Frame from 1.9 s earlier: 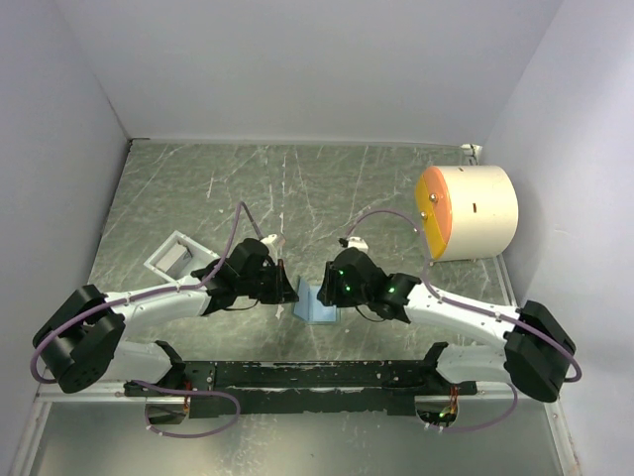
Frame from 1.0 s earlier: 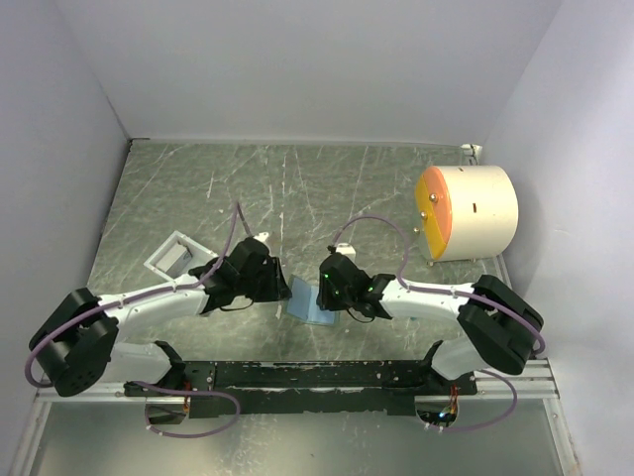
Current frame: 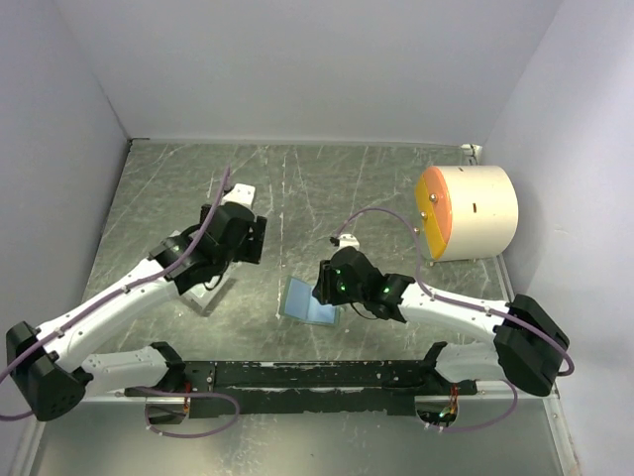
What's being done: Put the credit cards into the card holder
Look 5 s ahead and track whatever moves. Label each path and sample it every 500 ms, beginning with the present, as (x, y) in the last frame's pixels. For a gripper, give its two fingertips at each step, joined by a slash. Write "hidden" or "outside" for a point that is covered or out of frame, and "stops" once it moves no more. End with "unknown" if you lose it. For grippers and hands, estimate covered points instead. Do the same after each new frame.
robot's left gripper: (221, 235)/(254, 242) (170, 229)/(199, 240) (159, 236)/(182, 244) (168, 246)/(186, 254) (167, 248)/(187, 257) (169, 250)/(186, 259) (172, 250)/(187, 259) (171, 253)/(184, 261) (171, 254)/(181, 261) (172, 255)/(178, 259) (174, 255)/(177, 258)

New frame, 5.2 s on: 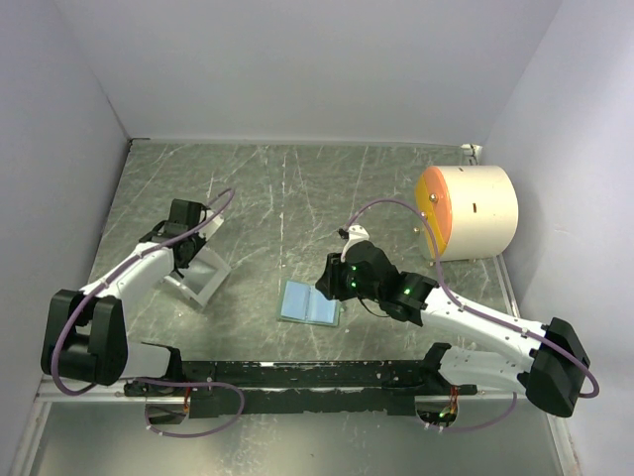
silver credit card: hidden hidden hidden (226, 239) (263, 266) (280, 289) (291, 296) (302, 304) stops
robot's left gripper: (176, 254)/(177, 254) (184, 251)/(184, 251) (191, 231)/(191, 231) (225, 229)/(225, 229) (258, 264)/(258, 264) (287, 288)/(287, 288) (292, 297)/(292, 297) (297, 299)/(297, 299) stops
robot's right gripper: (317, 285)/(326, 283) (317, 285)/(326, 283) (314, 286)/(327, 284) (312, 290)/(330, 288) (317, 294)/(331, 294) (324, 300)/(334, 299) (328, 302)/(337, 301) stops

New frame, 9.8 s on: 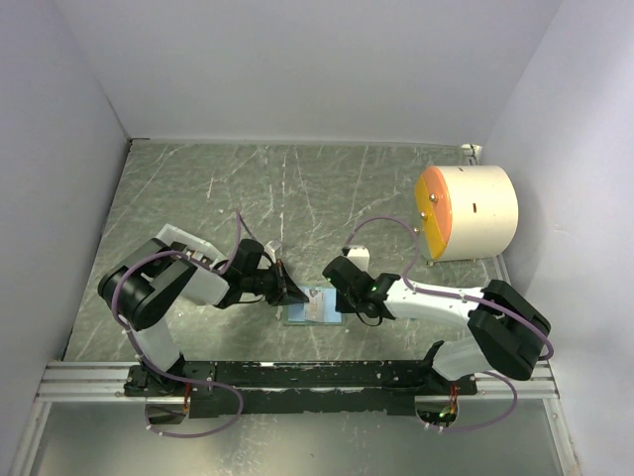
silver credit card: (314, 304) (315, 304) (319, 304) (317, 305) (315, 305) (316, 306) (322, 307) (323, 307) (324, 307) stops
robot's left gripper: (308, 300)/(308, 300) (309, 299)/(309, 299) (313, 301)/(313, 301) (305, 292)/(312, 289) (302, 295)/(311, 292) (307, 299)/(315, 296) (314, 300)/(322, 298) (317, 304)/(325, 301) (312, 298)/(320, 296) (312, 302)/(319, 300) (320, 304)/(322, 304)

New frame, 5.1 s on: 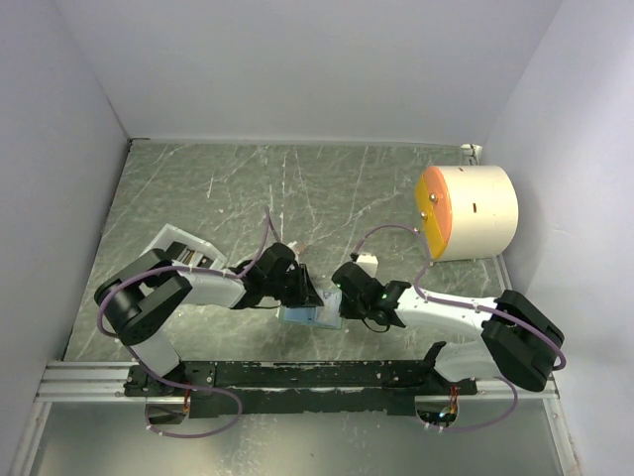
robot's left gripper: (319, 305)/(323, 304) (308, 273)/(323, 273) (259, 246)/(275, 248) (206, 234)/(223, 241) (183, 252)/(199, 261) (181, 250)/(199, 262) (182, 255)/(198, 268) (175, 248)/(187, 257) (165, 246)/(175, 253) (158, 240)/(169, 247) (161, 242)/(166, 245)
robot's right gripper: (340, 308)/(345, 308) (340, 306)/(345, 306) (335, 300)/(343, 301) (331, 295)/(342, 295) (329, 293)/(340, 292) stops

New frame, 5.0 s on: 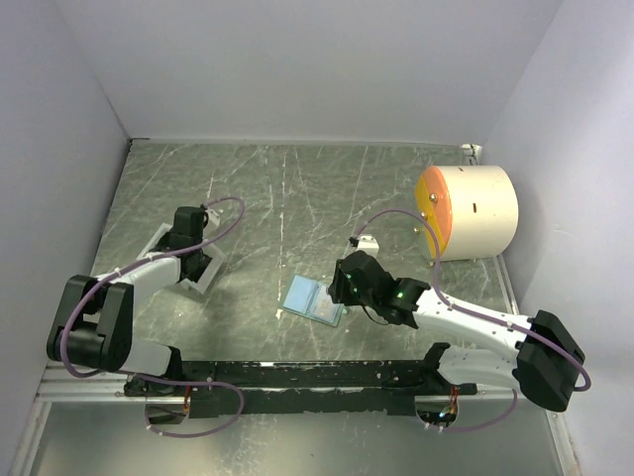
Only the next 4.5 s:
black credit card: hidden hidden hidden hidden hidden hidden hidden hidden (228, 234) (260, 259)
robot's left gripper: (162, 242)/(166, 245) (164, 244)/(169, 248) (164, 242)/(168, 245) (164, 242)/(166, 243) (164, 242)/(164, 242) (168, 241)/(168, 241) (173, 241)/(173, 241) (180, 219)/(180, 219) (225, 227)/(225, 227) (252, 255)/(252, 255)
robot's right gripper: (330, 289)/(342, 289) (331, 289)/(343, 288) (331, 288)/(343, 288) (333, 289)/(344, 289) (333, 288)/(345, 288) (333, 288)/(345, 288) (333, 289)/(344, 289) (323, 287)/(334, 287) (291, 269)/(298, 268) (275, 259)/(285, 259)

